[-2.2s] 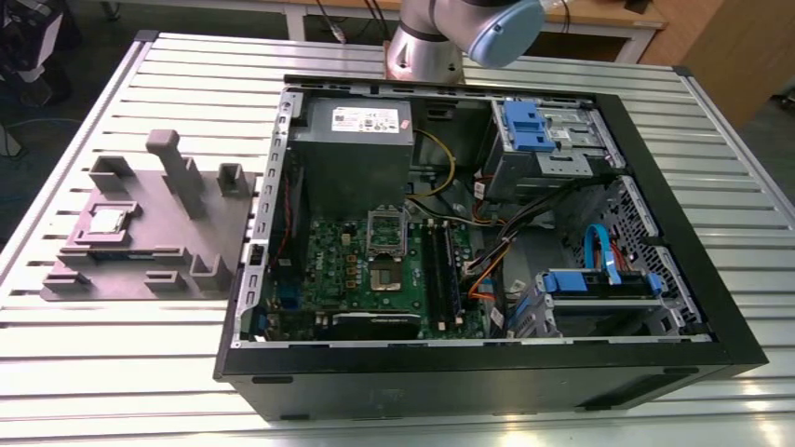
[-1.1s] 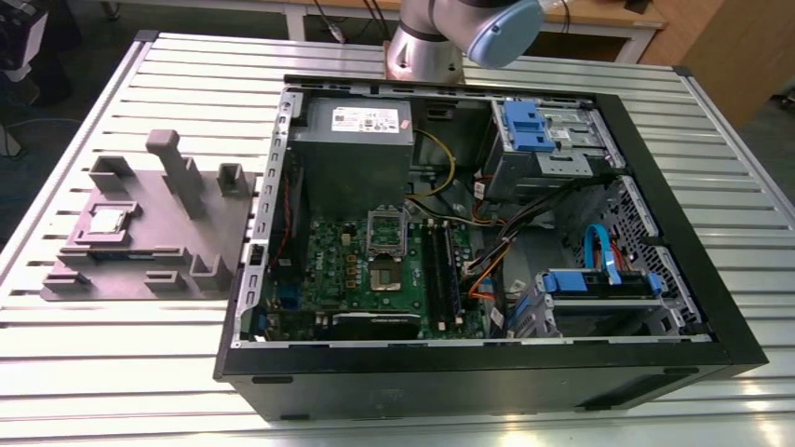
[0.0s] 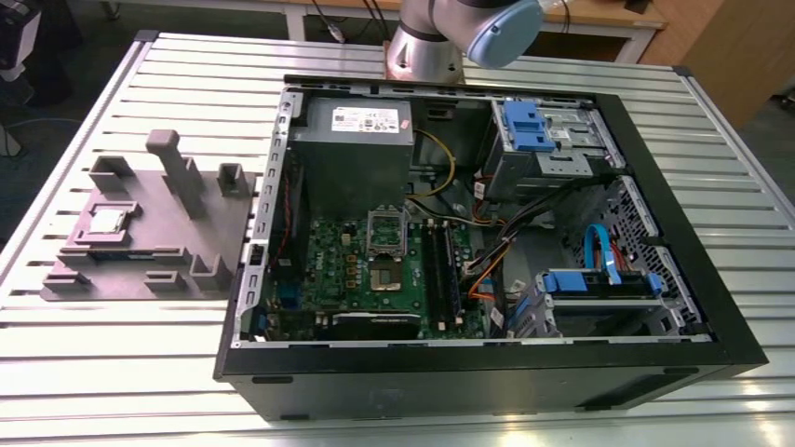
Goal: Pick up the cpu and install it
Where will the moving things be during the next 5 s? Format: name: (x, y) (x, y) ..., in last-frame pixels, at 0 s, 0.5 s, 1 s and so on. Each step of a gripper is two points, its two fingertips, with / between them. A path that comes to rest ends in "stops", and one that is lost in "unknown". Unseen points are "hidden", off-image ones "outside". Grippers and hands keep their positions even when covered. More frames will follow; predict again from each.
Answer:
gripper: (24, 107)/(23, 107) (24, 107)/(23, 107) (29, 107)/(19, 107) (40, 108)/(6, 105) (47, 107)/outside (49, 107)/outside (51, 108)/outside (53, 112)/outside (55, 116)/outside (58, 119)/(3, 121) (63, 125)/(8, 127)

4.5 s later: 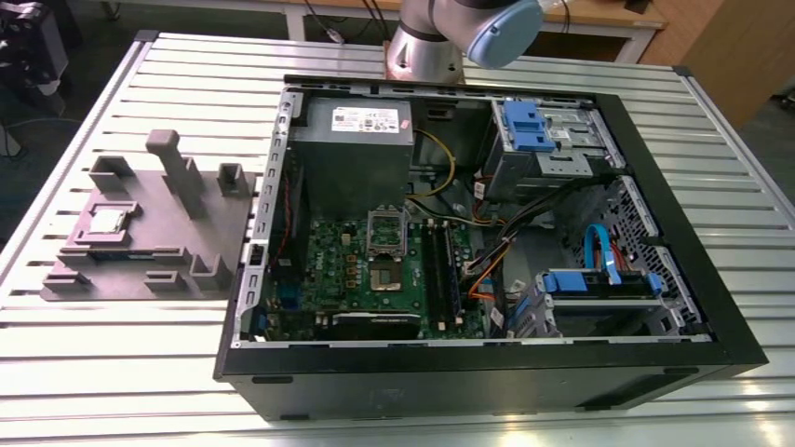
gripper: (58, 119)/(3, 121) (63, 125)/(8, 127) (66, 130)/(12, 132) (66, 131)/(12, 132) (66, 131)/(13, 132) (67, 131)/(12, 133) (72, 134)/(12, 136) (77, 140)/(18, 143) (82, 146)/(23, 149) stops

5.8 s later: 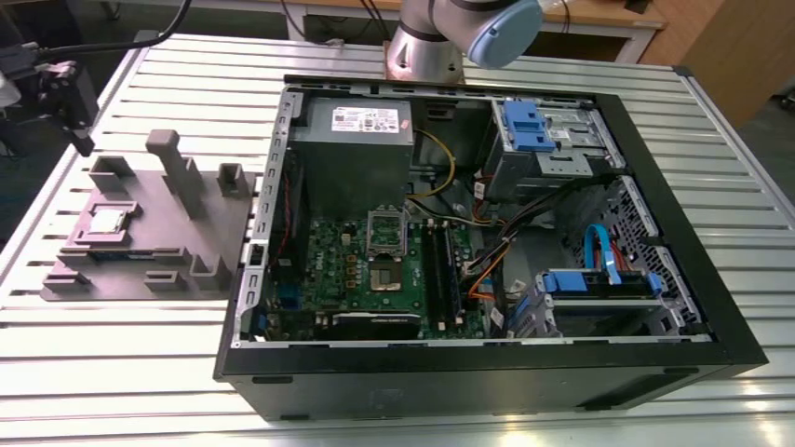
gripper: (90, 158)/(34, 160) (93, 166)/(37, 168) (97, 171)/(42, 174) (100, 173)/(46, 175) (102, 177)/(50, 180) (105, 183)/(53, 186) (107, 188)/(55, 191) (110, 192)/(58, 194) (112, 196)/(61, 199) stops

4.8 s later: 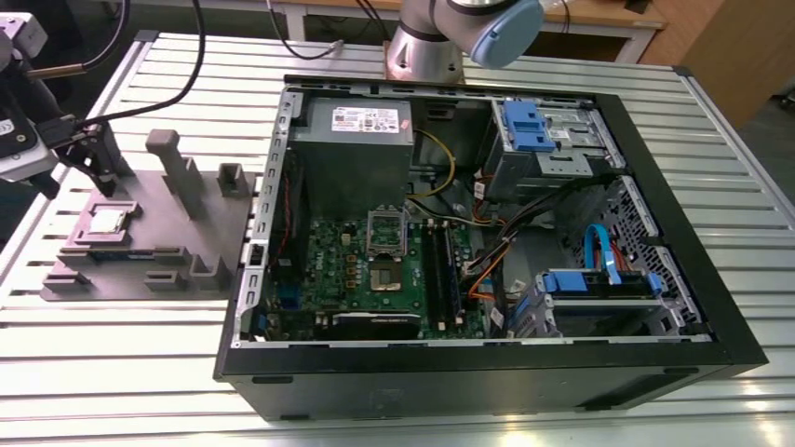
gripper: (112, 197)/(62, 200) (113, 199)/(63, 201) (115, 202)/(65, 204) (117, 204)/(67, 207) (118, 207)/(70, 209) (121, 210)/(72, 212) (122, 212)/(74, 214) (123, 212)/(75, 214) (123, 213)/(75, 215) stops

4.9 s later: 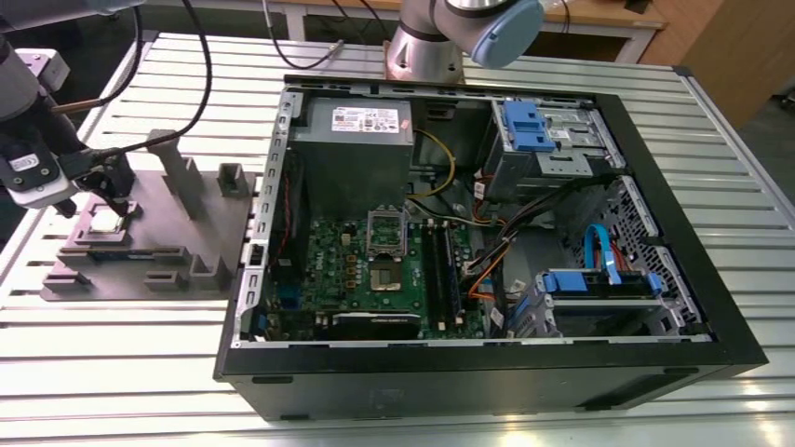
gripper: (126, 217)/(79, 219) (128, 219)/(82, 221) (130, 221)/(84, 223) (131, 221)/(85, 223) (132, 221)/(87, 223) (133, 222)/(88, 224) (134, 224)/(89, 225) (135, 225)/(90, 226) (135, 225)/(90, 226) (132, 226)/(95, 227) (131, 226)/(97, 227)

